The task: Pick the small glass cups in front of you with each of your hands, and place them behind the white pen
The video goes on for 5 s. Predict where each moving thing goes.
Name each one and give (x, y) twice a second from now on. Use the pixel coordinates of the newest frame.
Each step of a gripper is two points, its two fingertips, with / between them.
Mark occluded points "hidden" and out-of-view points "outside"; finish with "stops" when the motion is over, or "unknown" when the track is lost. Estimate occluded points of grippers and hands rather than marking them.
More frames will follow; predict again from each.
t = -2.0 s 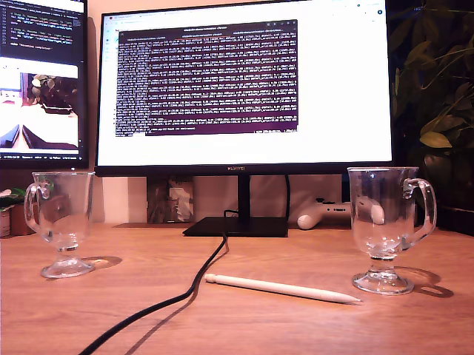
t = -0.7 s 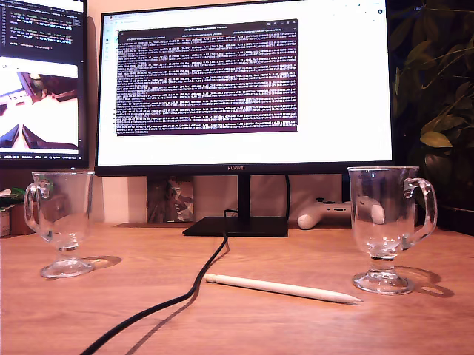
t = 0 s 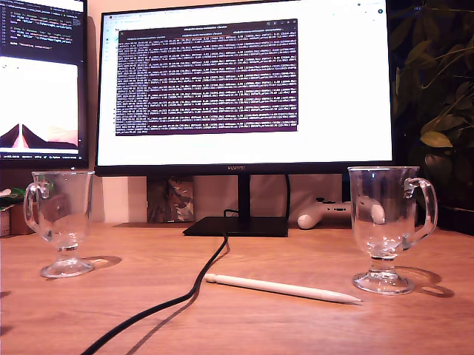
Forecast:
clear glass mug: (388, 226) (388, 226) (388, 226) (372, 226) (361, 227) (345, 225) (332, 224) (329, 224) (325, 224) stops
right gripper: outside outside (420, 222)/(437, 226) (402, 211)/(418, 216) (394, 225)/(408, 228) (377, 217)/(390, 221) (360, 198)/(373, 203) (378, 209)/(397, 215) (410, 227)/(439, 236) (419, 231)/(452, 241) (412, 225)/(447, 235)

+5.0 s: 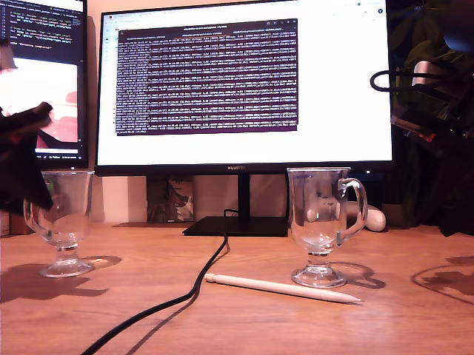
clear glass mug: (62, 220) (81, 218) (128, 186) (172, 161) (213, 163) (239, 185) (239, 199) (239, 204) (241, 211) (243, 217) (248, 218)
left gripper: (50, 208)/(33, 214) (67, 198)/(55, 202) (108, 164)/(100, 167) (148, 139)/(142, 142) (190, 141)/(184, 144) (219, 159)/(213, 161) (222, 172)/(215, 175) (222, 180)/(213, 183) (224, 189)/(216, 191) (226, 195)/(218, 197) (230, 194)/(222, 196)
right gripper: (412, 225)/(447, 235) (409, 222)/(443, 231) (408, 220)/(442, 230) stops

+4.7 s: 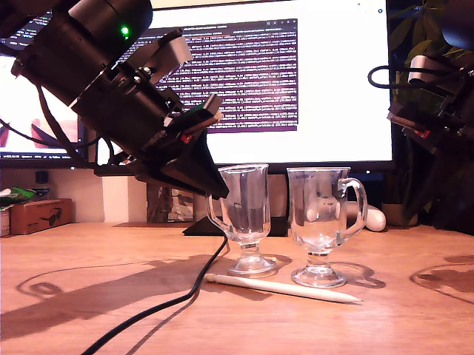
clear glass mug: (243, 217) (251, 218) (258, 220) (223, 216) (210, 214) (220, 213) (230, 213) (239, 213) (246, 215) (253, 216) (257, 217)
left gripper: (226, 195)/(218, 197) (233, 193)/(225, 195) (240, 190)/(233, 193) (200, 185)/(194, 188) (186, 182)/(180, 185) (197, 181)/(191, 184) (209, 180)/(203, 183) (219, 181)/(213, 184) (226, 185)/(220, 188) (233, 189)/(226, 192) (239, 191)/(230, 195)
right gripper: (406, 217)/(438, 227) (407, 219)/(440, 228) (407, 220)/(441, 229) (419, 222)/(438, 228) (425, 223)/(436, 228) stops

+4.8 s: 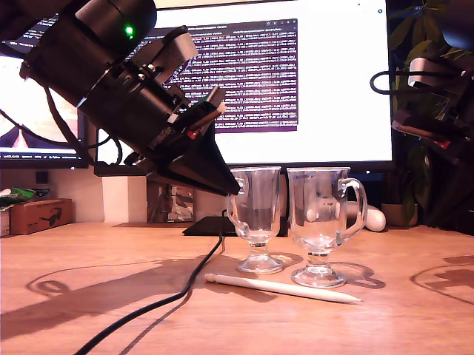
left gripper: (238, 192)/(230, 195) (242, 190)/(229, 196) (246, 188)/(227, 197) (249, 186)/(225, 197) (196, 164)/(166, 178) (130, 182)/(110, 188) (62, 202)/(54, 199) (36, 209)/(31, 204) outside outside outside

